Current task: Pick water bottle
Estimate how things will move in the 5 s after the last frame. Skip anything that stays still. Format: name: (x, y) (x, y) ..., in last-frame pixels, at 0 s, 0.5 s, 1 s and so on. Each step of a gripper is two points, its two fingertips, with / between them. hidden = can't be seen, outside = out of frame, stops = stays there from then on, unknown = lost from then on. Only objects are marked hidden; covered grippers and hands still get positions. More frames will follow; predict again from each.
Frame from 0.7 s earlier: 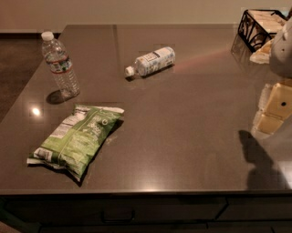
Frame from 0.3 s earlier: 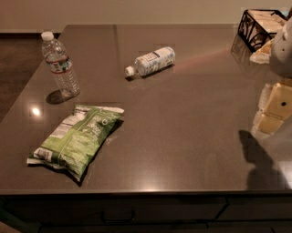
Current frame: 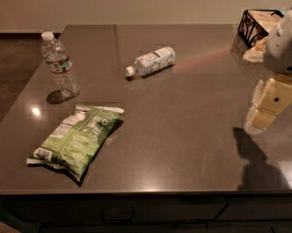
clear water bottle with red-edged label: (61, 66) (61, 66) (61, 66) (61, 66) (61, 66) (61, 66) (61, 66) (61, 66) (62, 64) (64, 59) (67, 46)
robot gripper: (251, 130)/(245, 56) (218, 119)/(217, 52) (183, 108)/(190, 46) (146, 97)/(164, 41) (108, 91)/(136, 40) (70, 86)/(105, 40) (42, 84)/(75, 38) (36, 80)/(66, 40) (43, 73)/(63, 47) (52, 65)/(63, 52) (57, 53)/(66, 40)

